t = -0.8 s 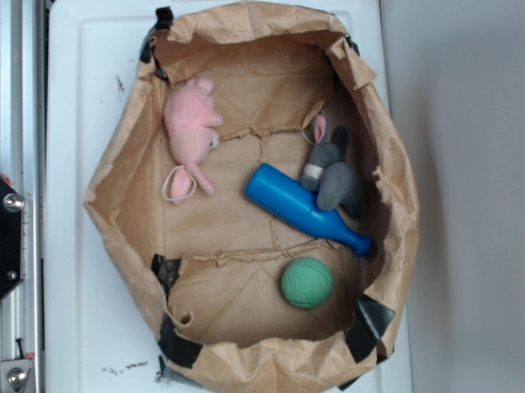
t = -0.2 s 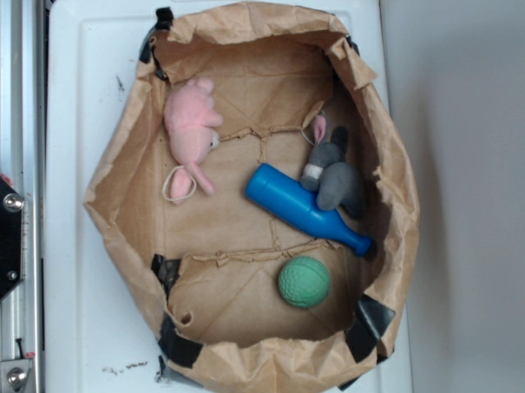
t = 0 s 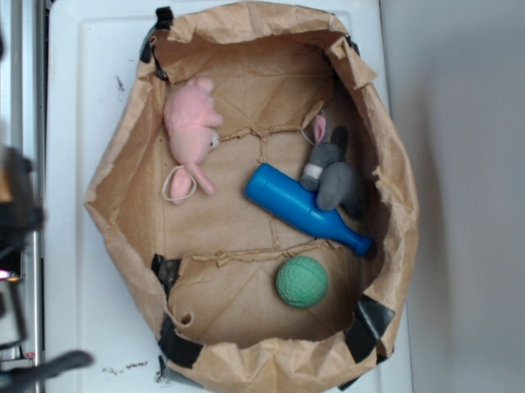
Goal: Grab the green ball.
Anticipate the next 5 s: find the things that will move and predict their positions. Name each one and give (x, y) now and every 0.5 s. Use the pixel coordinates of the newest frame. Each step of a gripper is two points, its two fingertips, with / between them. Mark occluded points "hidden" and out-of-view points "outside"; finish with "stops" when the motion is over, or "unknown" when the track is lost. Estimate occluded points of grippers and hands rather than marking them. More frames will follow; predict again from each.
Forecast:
black robot gripper: outside (201, 258)/(193, 156) (226, 237)/(201, 135) (219, 239)/(198, 139) (234, 274)/(230, 168) (266, 288)/(262, 183) (297, 302)/(295, 199) (315, 306)/(312, 209) (318, 308)/(316, 221) (313, 312)/(316, 238) (312, 312)/(312, 247)

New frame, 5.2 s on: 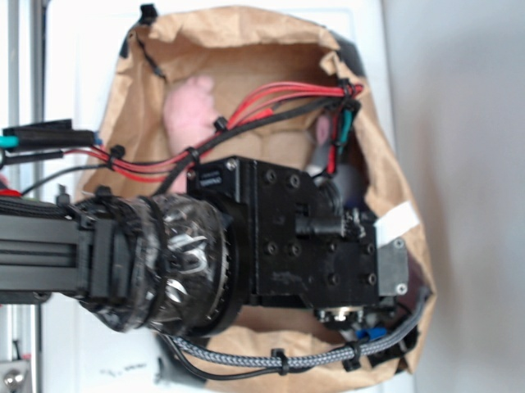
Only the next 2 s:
black robot gripper: (312, 311)/(310, 250) (307, 304)/(311, 253) (305, 277)/(308, 219) (304, 250)/(305, 184) (304, 233)/(304, 164)

